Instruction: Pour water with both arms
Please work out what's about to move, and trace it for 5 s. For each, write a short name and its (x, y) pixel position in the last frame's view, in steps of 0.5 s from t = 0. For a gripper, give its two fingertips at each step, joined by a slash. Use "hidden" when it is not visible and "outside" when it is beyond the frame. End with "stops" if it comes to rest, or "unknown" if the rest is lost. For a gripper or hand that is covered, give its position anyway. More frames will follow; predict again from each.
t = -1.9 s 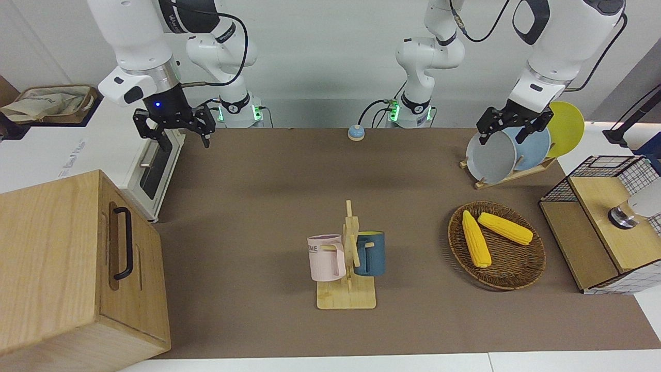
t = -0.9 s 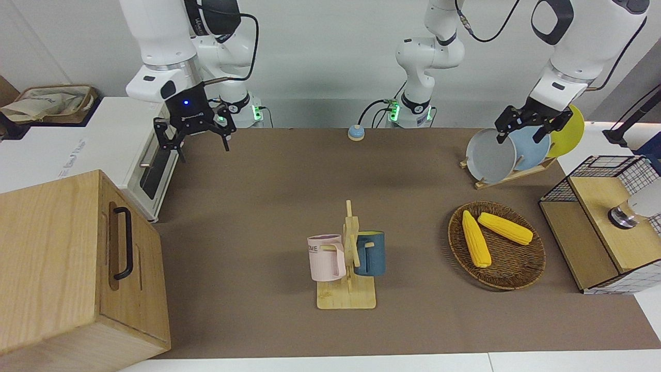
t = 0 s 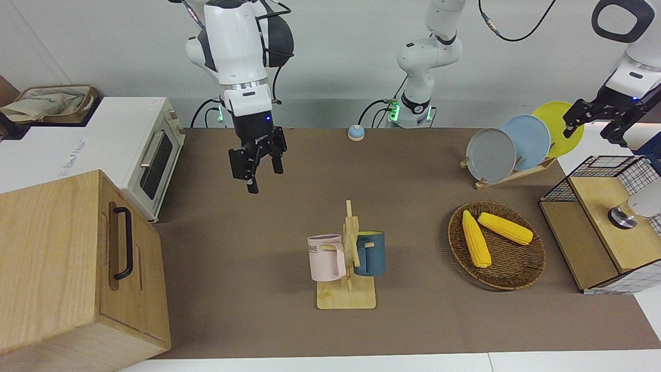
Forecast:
left gripper: (253, 193)/(280, 174) (274, 211)/(296, 190) (290, 227)/(309, 206) (298, 240)/(317, 218) (303, 247)/(319, 227) (309, 247)/(320, 233) (310, 249)/(319, 237) (312, 250)/(317, 241) stops
right gripper: (567, 137)/(605, 141) (596, 146)/(630, 150) (618, 160)/(646, 158) (628, 183)/(645, 167) (627, 199)/(642, 183) (625, 205)/(640, 190) (628, 206)/(640, 192) stops

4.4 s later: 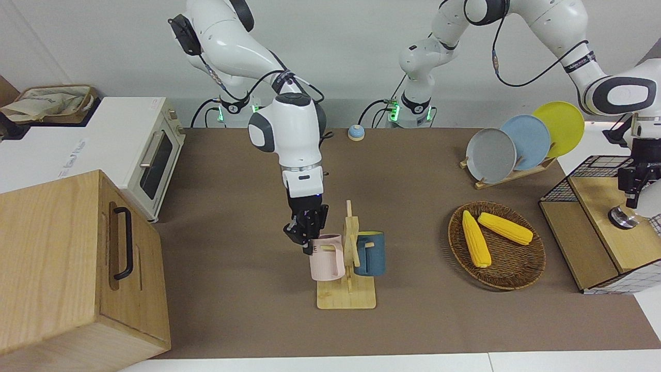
pink mug: (327, 257) (328, 256) (328, 253) (327, 251) (327, 251) (325, 250) (319, 249) (285, 247) (256, 242) (266, 214) (317, 192)
white bottle with silver cap: (647, 202) (647, 202) (647, 202) (647, 202) (650, 201) (656, 197) (659, 185) (658, 182) (655, 178) (632, 161) (587, 149)
left gripper: (309, 255)/(315, 246) (311, 254)/(317, 244) (310, 254)/(316, 243) (310, 253)/(316, 243) (309, 253)/(316, 242) (307, 252)/(313, 241) (302, 251)/(308, 240) (267, 249)/(274, 238) (239, 243)/(246, 232) (247, 215)/(256, 206) (299, 190)/(309, 182)
right gripper: (631, 208)/(639, 194) (631, 208)/(639, 194) (631, 208)/(639, 194) (631, 208)/(640, 194) (637, 207)/(645, 193) (647, 200)/(655, 187) (654, 188)/(660, 176) (653, 186)/(659, 173) (647, 182)/(655, 170) (610, 170)/(622, 157) (561, 159)/(578, 148)

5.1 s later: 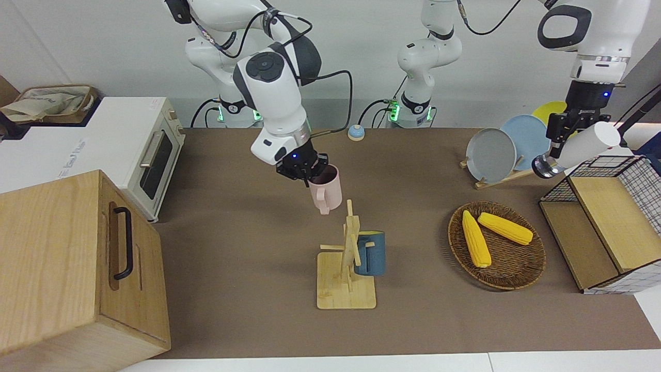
pink mug: (325, 189) (357, 177) (377, 181) (397, 186) (403, 190) (404, 193) (405, 195) stops
white bottle with silver cap: (580, 148) (541, 143) (516, 138) (493, 132) (481, 132) (475, 133) (471, 133) (464, 134) (456, 134) (445, 138) (432, 142)
left gripper: (308, 187)/(317, 179) (340, 175)/(349, 168) (361, 179)/(370, 172) (381, 183)/(390, 177) (387, 187)/(396, 181) (389, 190)/(399, 184) (387, 191)/(400, 185) (378, 191)/(400, 187) (370, 190)/(401, 188) (331, 198)/(365, 193) (280, 208)/(317, 199)
right gripper: (554, 157)/(571, 147) (518, 152)/(534, 143) (495, 147)/(513, 139) (474, 142)/(493, 136) (464, 140)/(482, 137) (458, 140)/(477, 137) (454, 141)/(473, 138) (447, 141)/(466, 138) (440, 141)/(459, 138) (429, 142)/(449, 141) (417, 145)/(438, 146)

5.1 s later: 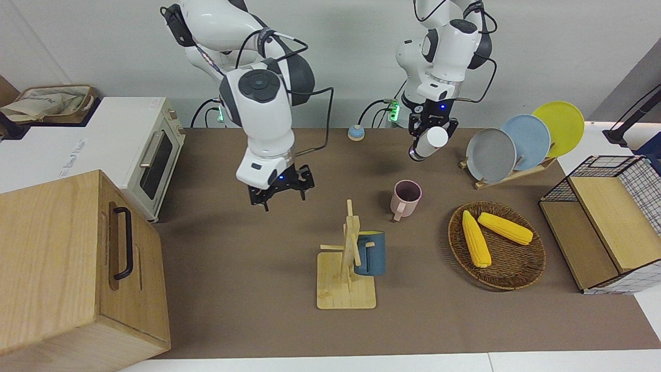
white bottle with silver cap: (429, 144) (420, 150) (412, 156) (412, 160) stops
left gripper: (266, 211)/(305, 200) (206, 197)/(247, 189) (173, 167)/(215, 163) (160, 152)/(203, 150) (158, 146)/(202, 144) stops
right gripper: (414, 146)/(435, 147) (406, 152)/(428, 152) (398, 157)/(421, 155) stops

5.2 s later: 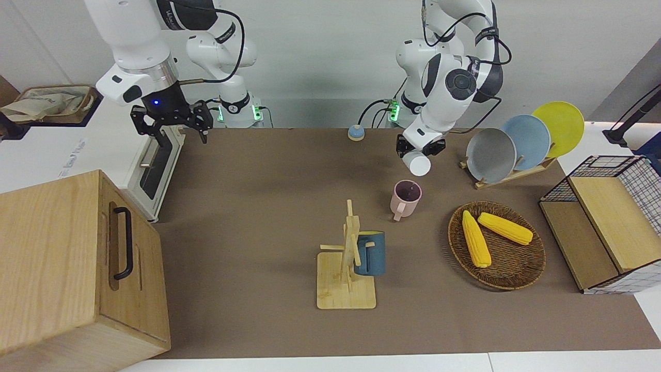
white bottle with silver cap: (416, 162) (415, 162) (415, 166) (419, 158) (437, 146) (480, 135) (543, 126) (606, 116) (628, 140) (647, 167) (650, 180)
right gripper: (401, 159)/(423, 154) (400, 159)/(422, 155) (399, 165)/(422, 162) (403, 160)/(426, 158) (420, 150)/(443, 147) (461, 143)/(480, 138) (521, 137)/(539, 129) (582, 131)/(597, 119) (610, 149)/(623, 138) (637, 170)/(647, 158) (637, 184)/(646, 171)

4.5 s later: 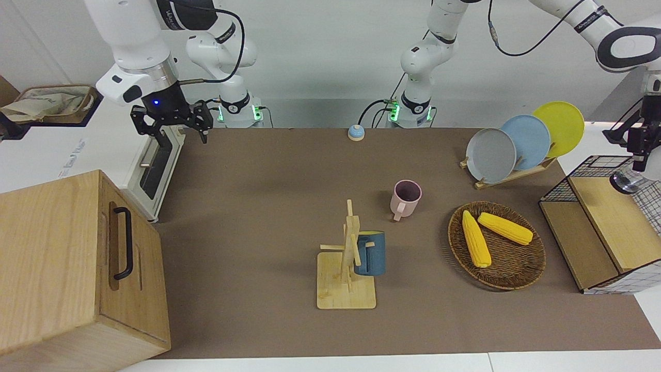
white bottle with silver cap: (649, 168) (650, 181) (651, 190) (649, 195) stops
right gripper: (638, 172)/(649, 159) (637, 185)/(646, 172) (637, 194)/(646, 181) (635, 200)/(644, 187) (632, 205)/(641, 192) (632, 202)/(646, 185) (625, 181)/(649, 172) (612, 155)/(644, 155) (587, 143)/(623, 143) (545, 143)/(584, 146) (489, 144)/(528, 149)

